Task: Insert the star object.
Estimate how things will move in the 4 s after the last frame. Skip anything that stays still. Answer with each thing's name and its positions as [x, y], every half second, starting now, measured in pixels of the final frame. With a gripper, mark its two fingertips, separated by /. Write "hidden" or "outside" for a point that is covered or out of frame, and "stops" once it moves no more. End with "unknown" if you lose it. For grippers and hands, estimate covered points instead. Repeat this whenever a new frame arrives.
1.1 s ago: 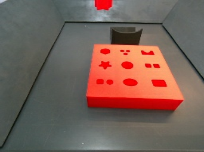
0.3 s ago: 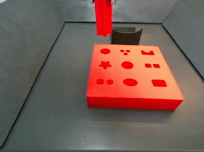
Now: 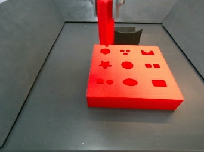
red star peg: [106, 23] [112, 35] [110, 44] [107, 47] [105, 49] [104, 51] [104, 55] [107, 64] [113, 68]
red block with shaped holes: [131, 76] [131, 76] [131, 76] [131, 76] [131, 76] [130, 76] [129, 76] [133, 77] [139, 78]
gripper: [114, 17]/[99, 15] [119, 32]/[106, 28] [118, 41]/[106, 37] [117, 43]/[105, 38] [112, 46]/[100, 42] [114, 48]/[101, 44] [110, 52]/[98, 48] [113, 63]/[102, 59] [119, 65]/[108, 61]

